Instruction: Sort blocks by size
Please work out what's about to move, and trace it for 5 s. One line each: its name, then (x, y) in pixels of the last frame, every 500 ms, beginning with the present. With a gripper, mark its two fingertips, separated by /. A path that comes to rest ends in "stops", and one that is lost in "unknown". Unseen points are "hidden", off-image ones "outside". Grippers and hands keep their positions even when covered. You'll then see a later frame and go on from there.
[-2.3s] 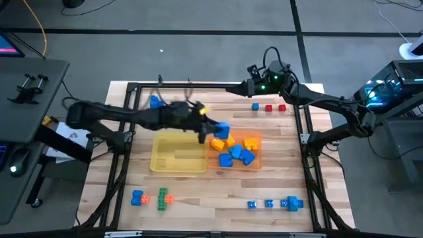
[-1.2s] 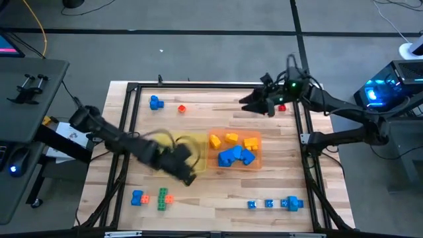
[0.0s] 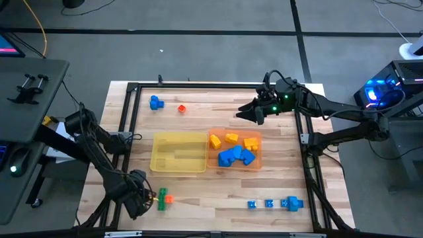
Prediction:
large blue block: (227, 156) (227, 156) (227, 156) (227, 156) (227, 156) (228, 157) (234, 161) stops
large blue block: hidden hidden hidden (180, 151) (207, 145) (233, 140) (227, 143) stops
robot's left gripper: (133, 193)/(142, 196) (134, 194)/(143, 198) (142, 187)/(145, 189) (168, 149)/(170, 151) (223, 131)/(224, 134) (232, 128)/(235, 137) (183, 105)/(191, 112) (147, 98)/(156, 99) (150, 99)/(158, 100) (149, 101)/(157, 102) (154, 103)/(155, 103)
robot's right gripper: (236, 115)/(238, 110) (236, 115)/(238, 110) (236, 114)/(239, 109) (236, 110)/(239, 105) (237, 99)/(242, 96) (237, 100)/(243, 97) (237, 102)/(244, 98) (237, 102)/(244, 99) (237, 102)/(244, 99) (237, 108)/(244, 104) (237, 110)/(244, 106)

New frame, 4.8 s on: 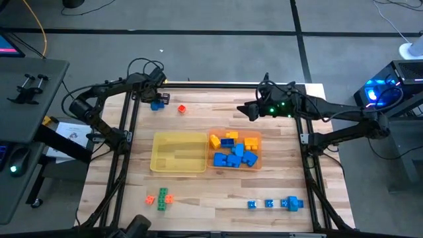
large blue block: (155, 103) (159, 90) (204, 118) (229, 150) (230, 154) hidden hidden hidden hidden hidden hidden
robot's left gripper: (152, 102)/(156, 103) (157, 90)/(158, 90) (201, 117)/(201, 117) (230, 148)/(231, 150) (222, 142)/(226, 149) (195, 129)/(199, 137) (190, 127)/(194, 133) stops
robot's right gripper: (237, 108)/(244, 104) (237, 110)/(243, 106) (234, 100)/(240, 96) (237, 103)/(239, 100) (245, 102)/(245, 97) (256, 149)/(262, 145) (279, 193)/(292, 190) (289, 196)/(303, 194) (289, 204)/(302, 200) (287, 206)/(300, 201) (290, 206)/(299, 202)

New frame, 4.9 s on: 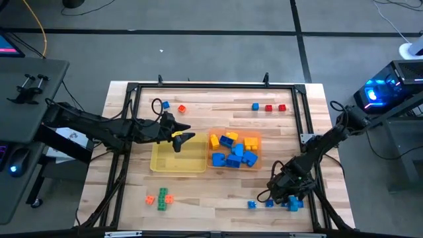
large light blue block: (293, 204) (293, 204) (293, 204) (293, 204) (293, 206) (295, 206) (248, 171) (241, 151) stops
robot's left gripper: (191, 127)/(195, 134) (191, 127)/(195, 134) (191, 127)/(195, 134) (191, 127)/(195, 134) (191, 128)/(195, 134) (191, 128)/(195, 134) (191, 128)/(195, 134) (192, 135)/(195, 141) (181, 110)/(186, 116) (158, 100)/(165, 103) (162, 100)/(170, 100)
robot's right gripper: (290, 206)/(299, 202) (291, 206)/(298, 202) (291, 206)/(298, 202) (293, 207)/(300, 203) (294, 209)/(299, 206) (296, 209)/(300, 205) (250, 175)/(254, 172) (248, 153)/(253, 149) (248, 137)/(255, 131) (248, 126)/(256, 121) (249, 132)/(257, 127)

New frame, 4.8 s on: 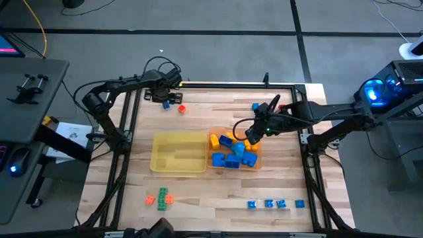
small blue block: (166, 104) (166, 104) (166, 104) (166, 104) (167, 104) hidden hidden hidden (175, 159) stops
small red-orange block: (182, 108) (182, 108) (182, 108) (182, 108) (182, 108) (185, 114) (190, 123) stops
robot's left gripper: (162, 102)/(169, 103) (161, 101)/(168, 99) (162, 104)/(169, 102) (162, 107)/(169, 104) (163, 106)/(168, 105) (180, 104)/(184, 104) (180, 135)/(182, 138) (171, 148)/(177, 156) (156, 174)/(167, 179) (157, 187)/(169, 188) (158, 192)/(170, 193)

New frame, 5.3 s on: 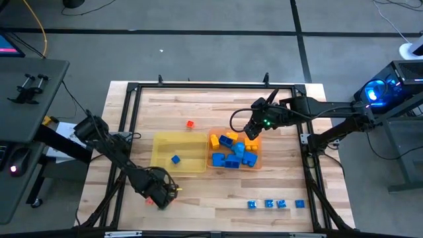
small blue block: (175, 159) (175, 159) (175, 160) (172, 162) (169, 165) stops
small orange block: (150, 200) (150, 200) (150, 200) hidden hidden hidden hidden (166, 141) (180, 153) stops
robot's left gripper: (158, 190)/(165, 191) (170, 184)/(173, 186) (171, 148)/(176, 153) (165, 180)/(167, 190) (151, 194)/(146, 205) (153, 196)/(148, 206) (152, 193)/(151, 197) (160, 141)/(162, 145) (165, 147)/(170, 156) (176, 196)/(171, 208) (170, 195)/(169, 207)

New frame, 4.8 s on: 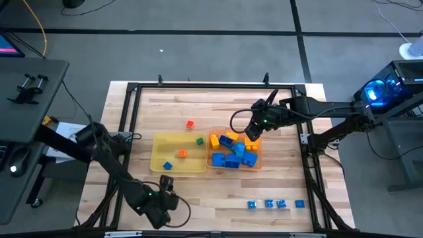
small green block: hidden hidden hidden hidden (159, 199) (159, 199) hidden hidden (174, 147) (185, 144) (192, 141)
small orange block: (182, 153) (182, 153) (182, 153) (182, 153) (182, 153) (182, 153) (182, 153) (182, 153) (182, 153) (188, 159) (192, 163)
small orange block: hidden hidden hidden hidden hidden (176, 149) (176, 149) (176, 149) hidden (161, 142) (162, 143)
robot's left gripper: (173, 193)/(170, 205) (169, 194)/(169, 206) (168, 200)/(168, 204) (174, 153)/(175, 160) (169, 143)/(173, 153) (152, 192)/(162, 197) (153, 198)/(163, 200) (158, 197)/(166, 199) (176, 166)/(179, 169) (173, 149)/(181, 160) (152, 203)/(164, 209)

